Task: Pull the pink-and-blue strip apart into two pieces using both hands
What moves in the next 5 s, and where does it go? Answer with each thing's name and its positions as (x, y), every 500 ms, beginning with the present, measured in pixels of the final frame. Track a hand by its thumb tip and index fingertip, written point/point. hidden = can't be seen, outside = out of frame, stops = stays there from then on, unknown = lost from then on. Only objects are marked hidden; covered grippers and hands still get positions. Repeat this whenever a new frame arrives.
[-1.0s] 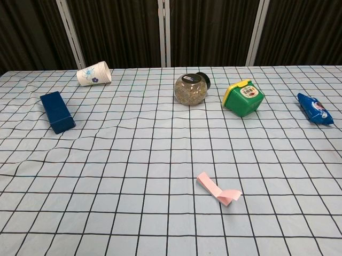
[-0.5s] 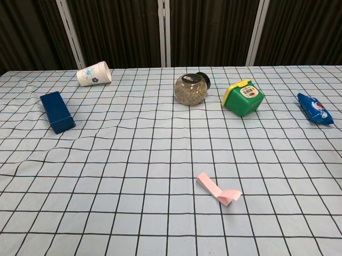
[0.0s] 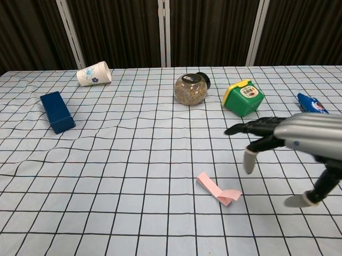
pink-and-blue sticky note pad: (214, 189) (214, 189) (214, 189) (215, 189) (218, 189) (198, 156) (177, 118) (161, 104) (155, 107) (155, 109) (149, 108)
pink paper strip: (228, 195) (228, 195) (227, 194) (227, 194) (225, 187) (203, 138) (180, 94) (165, 80) (158, 81) (157, 81) (154, 80)
left robot hand: outside outside outside outside outside outside (31, 117)/(49, 59) (96, 115)/(107, 83) (117, 116)/(126, 88) (123, 122)/(134, 95) (133, 123)/(140, 100)
right robot hand: (284, 203)/(248, 173) (231, 203)/(213, 189) (231, 192)/(218, 185) (230, 190)/(225, 188) (224, 176)/(222, 178) (204, 129)/(202, 130) (182, 86)/(179, 87) (167, 73)/(165, 72) (160, 76)/(159, 74) (158, 77)/(157, 75) (154, 76)/(154, 75)

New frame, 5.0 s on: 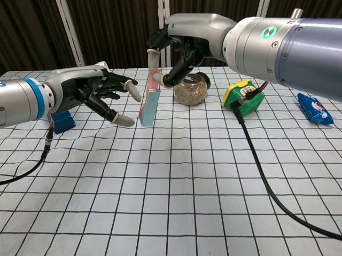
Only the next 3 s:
pink-and-blue sticky note pad: (149, 108) (148, 108) (148, 104) (147, 99) (135, 107) (113, 109) (97, 146)
pink paper strip: (153, 80) (151, 82) (152, 84) (157, 86) (174, 72) (205, 62) (232, 121)
left robot hand: (134, 123)/(141, 101) (146, 126)/(145, 103) (148, 115)/(144, 105) (145, 109)/(138, 99) (132, 115)/(126, 107) (108, 115)/(103, 107) (74, 115)/(79, 79)
right robot hand: (154, 76)/(153, 75) (152, 77)/(151, 75) (152, 77)/(152, 75) (157, 75)/(157, 73) (175, 63)/(174, 62) (207, 53)/(205, 52) (254, 78)/(233, 43)

